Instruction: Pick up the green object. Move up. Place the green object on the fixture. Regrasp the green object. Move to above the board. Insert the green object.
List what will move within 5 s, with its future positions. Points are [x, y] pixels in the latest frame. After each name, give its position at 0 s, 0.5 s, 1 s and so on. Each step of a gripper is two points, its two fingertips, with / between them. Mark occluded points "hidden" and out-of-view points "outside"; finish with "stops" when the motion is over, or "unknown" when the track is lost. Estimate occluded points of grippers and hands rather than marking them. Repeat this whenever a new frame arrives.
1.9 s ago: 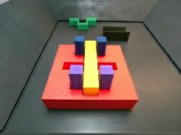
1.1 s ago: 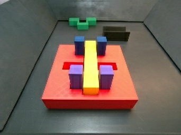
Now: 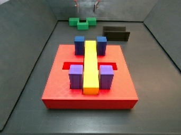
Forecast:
green arch-shaped block: [83, 23] [83, 23] [83, 23] [83, 23] [83, 23] [83, 23] [82, 23] [82, 22] [81, 22] [81, 22] [82, 18]
gripper: [94, 12]/[79, 11] [93, 17]/[78, 16] [90, 22]/[76, 21] [88, 23]/[74, 23] [88, 25]/[74, 25] [88, 26]/[74, 25] [86, 26]/[77, 26] [84, 26]/[78, 26] [84, 25]/[77, 25] [84, 25]/[78, 25] [84, 17]/[77, 17]

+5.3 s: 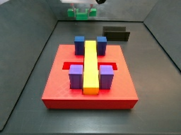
green arch-shaped block: [82, 14] hidden hidden hidden hidden hidden hidden hidden hidden hidden [122, 2]
gripper: [85, 16]/[78, 16] [87, 8]/[79, 8] outside outside outside outside outside outside outside outside [128, 2]/[118, 1]

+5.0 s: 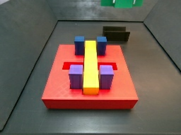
green arch-shaped block: [122, 2] [125, 8] [120, 10] [121, 15] [122, 20] [121, 24] [120, 27] stops
gripper: [128, 2]/[118, 1] [132, 6]/[122, 6] [129, 6]/[120, 4] [129, 10]/[121, 8] [131, 15]/[123, 14] [128, 22]/[120, 22] [126, 25]/[118, 25] [131, 26]/[113, 24] [134, 11]/[116, 9] [135, 8]/[116, 3] [132, 11]/[111, 7]

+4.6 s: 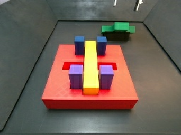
gripper: [135, 9]/[115, 5] [132, 11]/[111, 7] [133, 12]/[112, 10] [130, 15]/[111, 13] [129, 18]/[110, 18] [128, 23]/[110, 23] [130, 22]/[112, 22] [132, 23]/[114, 22] [131, 28]/[114, 27] [125, 29]/[117, 29] [125, 29]/[117, 29]

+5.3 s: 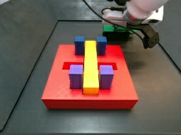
green arch-shaped block: [120, 27] [120, 27] hidden hidden hidden hidden hidden [104, 1] [101, 9] [97, 22] [92, 34]
gripper: [125, 29]/[117, 29] [125, 29]/[118, 29] [131, 10]/[122, 9] outside outside outside outside outside outside [109, 21]/[93, 21] [102, 31]/[87, 31]

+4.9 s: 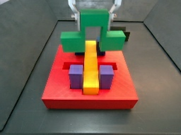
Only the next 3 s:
green arch-shaped block: [93, 33] [90, 39] [90, 43] [92, 47] [91, 52] [91, 54] [90, 56]
gripper: [100, 28]/[85, 29] [102, 38]/[87, 38] [97, 40]/[82, 41] [98, 43]/[84, 43] [98, 49]/[85, 49] [97, 51]/[83, 51] [97, 57]/[85, 57]

